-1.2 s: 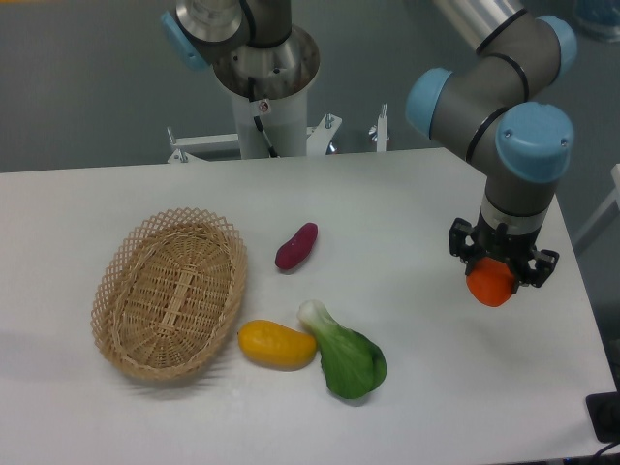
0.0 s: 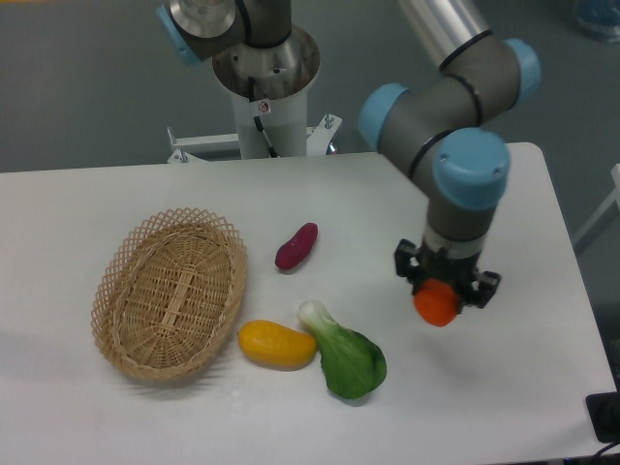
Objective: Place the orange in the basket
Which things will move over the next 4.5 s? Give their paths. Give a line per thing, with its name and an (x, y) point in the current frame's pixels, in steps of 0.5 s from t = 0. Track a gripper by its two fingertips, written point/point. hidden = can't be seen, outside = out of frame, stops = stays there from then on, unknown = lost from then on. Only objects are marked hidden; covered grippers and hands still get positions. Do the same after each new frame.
orange: (437, 302) (376, 325) (306, 352) (222, 348) (165, 329) (154, 335) (154, 343) (154, 340) stops
gripper: (454, 307)/(421, 294) (393, 326)/(361, 313) (332, 357)/(300, 343) (243, 355)/(212, 340) (171, 328)/(140, 314) (169, 333)/(128, 311) (169, 329)/(124, 306) (226, 319)/(177, 302) (319, 309)/(266, 297) (412, 293)/(359, 277)

